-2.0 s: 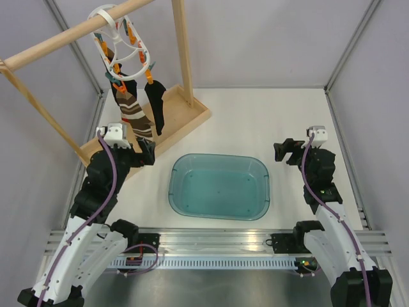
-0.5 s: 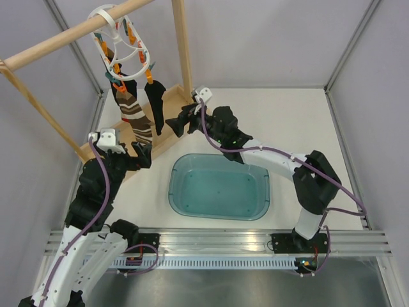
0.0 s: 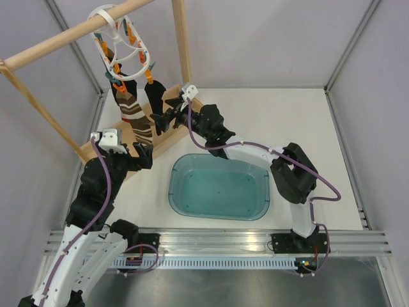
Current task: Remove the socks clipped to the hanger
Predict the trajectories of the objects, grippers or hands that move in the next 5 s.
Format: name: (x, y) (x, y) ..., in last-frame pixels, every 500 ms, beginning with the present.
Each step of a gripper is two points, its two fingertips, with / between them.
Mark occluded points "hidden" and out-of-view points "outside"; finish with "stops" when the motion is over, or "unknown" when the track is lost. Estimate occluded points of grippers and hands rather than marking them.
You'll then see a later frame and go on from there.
black sock: (156, 102) (155, 102) (157, 103) (155, 108) (156, 110) (157, 111) (157, 112) (155, 115) (153, 118) (152, 121) (150, 124)
brown striped sock: (135, 115) (135, 115) (136, 116) (137, 119) (139, 122) (139, 123) stops
robot's left gripper: (128, 143)/(152, 144) (131, 144)/(155, 145) (135, 137)/(159, 140) (140, 111)/(164, 115) (138, 95)/(159, 102) (147, 89)/(164, 98) (151, 84)/(166, 93) (144, 79)/(161, 87) (147, 79)/(162, 85) (144, 77)/(162, 84) (148, 76)/(157, 80)
robot's right gripper: (151, 115)/(165, 102) (149, 110)/(156, 103) (154, 106)/(154, 106) (151, 115)/(151, 115) (152, 118)/(152, 118) (153, 119)/(153, 119) (152, 120)/(152, 120) (150, 123)/(150, 123) (146, 127)/(146, 127) stops

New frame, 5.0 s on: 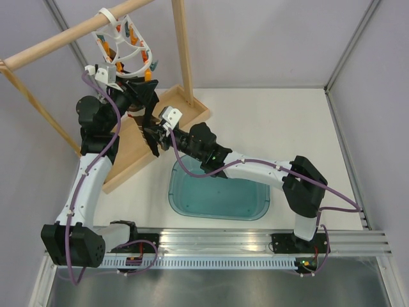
black sock: (150, 124) (153, 142) (160, 142) (175, 143) (202, 151) (229, 166) (228, 182) (222, 188) stops
brown striped sock: (141, 125) (141, 124) (145, 119) (146, 115) (141, 118) stops
robot's left gripper: (149, 76)/(157, 79) (151, 75)/(155, 77) (146, 73)/(162, 80) (145, 84)/(165, 91) (133, 112)/(156, 116) (123, 123)/(147, 123) (122, 124)/(146, 124) (122, 124)/(146, 124) (111, 126)/(136, 123) (106, 127)/(131, 122) (104, 127)/(129, 122)
robot's right gripper: (145, 128)/(145, 128) (146, 130)/(146, 130) (152, 131)/(152, 131) (167, 132)/(167, 132) (197, 136)/(197, 136) (224, 160)/(224, 160) (224, 176)/(224, 176) (214, 185)/(232, 175) (212, 181)/(230, 171) (176, 138)/(193, 126) (150, 126)/(163, 112)

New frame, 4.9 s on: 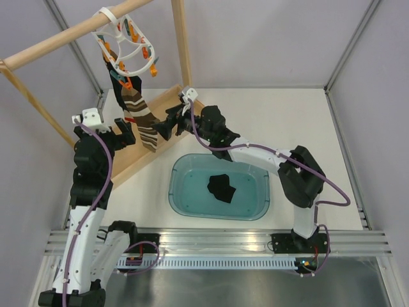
brown striped sock: (140, 116) (140, 116) (138, 117) (137, 118) (142, 117) (139, 122) (136, 128) (135, 129) (135, 130) (146, 151) (153, 152)
navy sock with red trim: (125, 99) (125, 99) (125, 99) (125, 100) (127, 102) hidden hidden hidden hidden (134, 106) (132, 106)
robot's left gripper: (103, 127)/(128, 122) (105, 127)/(130, 122) (106, 127)/(131, 123) (109, 126)/(134, 123) (119, 114)/(143, 113) (116, 88)/(140, 86) (116, 85)/(140, 82) (124, 80)/(139, 78) (128, 79)/(134, 79) (129, 79)/(135, 79) (121, 80)/(137, 78)
robot's right gripper: (152, 125)/(166, 111) (144, 128)/(154, 113) (138, 128)/(142, 120) (140, 124)/(140, 124) (144, 118)/(144, 118) (142, 122)/(142, 122) (134, 130)/(134, 130) (132, 131)/(132, 131) (132, 131)/(132, 131) (139, 141)/(139, 141) (149, 142)/(149, 142)

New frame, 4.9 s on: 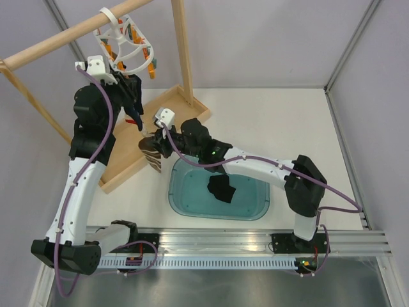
brown striped sock: (151, 151) (162, 157) (186, 147) (227, 169) (221, 183) (215, 195) stops
robot's left gripper: (125, 79)/(135, 78) (113, 88)/(139, 85) (114, 121)/(139, 118) (116, 128)/(141, 125) (117, 128)/(141, 126) (117, 128)/(141, 126) (112, 129)/(137, 126) (101, 131)/(125, 124) (87, 134)/(107, 123) (92, 133)/(111, 122) (94, 132)/(113, 121)
robot's right gripper: (148, 143)/(148, 143) (159, 145)/(159, 145) (185, 134)/(185, 134) (226, 156)/(226, 156) (219, 174)/(219, 174) (206, 185)/(223, 173) (202, 181)/(218, 169) (158, 142)/(174, 129) (131, 144)/(145, 129) (121, 139)/(137, 125) (136, 130)/(136, 129)

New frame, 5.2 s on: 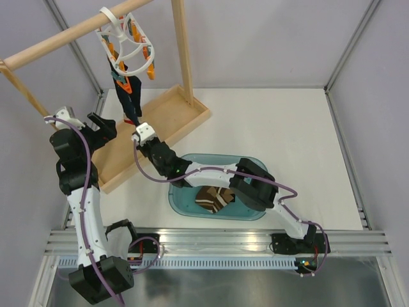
navy sock with red trim: (130, 109) (136, 111) (140, 113) (141, 114) (142, 116) (142, 116) (143, 118) (143, 118) (144, 118) (155, 138) (160, 144)
robot's left gripper: (94, 131)/(113, 121) (104, 128)/(123, 120) (118, 120)/(136, 118) (103, 95)/(123, 90) (107, 94)/(126, 88) (107, 93)/(127, 87) (107, 85)/(128, 79) (106, 81)/(126, 75) (114, 78)/(120, 76) (117, 76)/(121, 74) (108, 81)/(129, 74)
robot's right gripper: (141, 133)/(141, 133) (147, 126)/(147, 126) (151, 124)/(151, 124) (152, 128)/(152, 128) (153, 127)/(153, 127) (154, 127)/(154, 127) (155, 130)/(155, 130) (156, 130)/(156, 130) (156, 131)/(156, 131) (156, 134)/(156, 134) (159, 137)/(159, 137)

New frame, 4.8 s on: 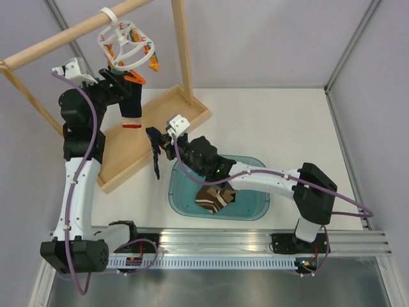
navy sock with red trim: (157, 143) (166, 145) (212, 145) (236, 170) (241, 185) (235, 194) stops
robot's left gripper: (110, 79)/(128, 73) (105, 90)/(127, 85) (115, 120)/(137, 117) (122, 122)/(144, 121) (124, 122)/(145, 121) (123, 123)/(145, 121) (122, 124)/(144, 122) (103, 131)/(124, 123) (88, 136)/(107, 123) (91, 135)/(110, 123) (93, 134)/(112, 122)
robot's right gripper: (157, 136)/(157, 136) (167, 137)/(167, 137) (214, 138)/(214, 138) (242, 163)/(242, 163) (244, 176)/(244, 176) (235, 184)/(257, 180) (234, 174)/(257, 168) (192, 135)/(214, 127) (142, 125)/(161, 114) (119, 134)/(137, 120) (118, 124)/(136, 113)

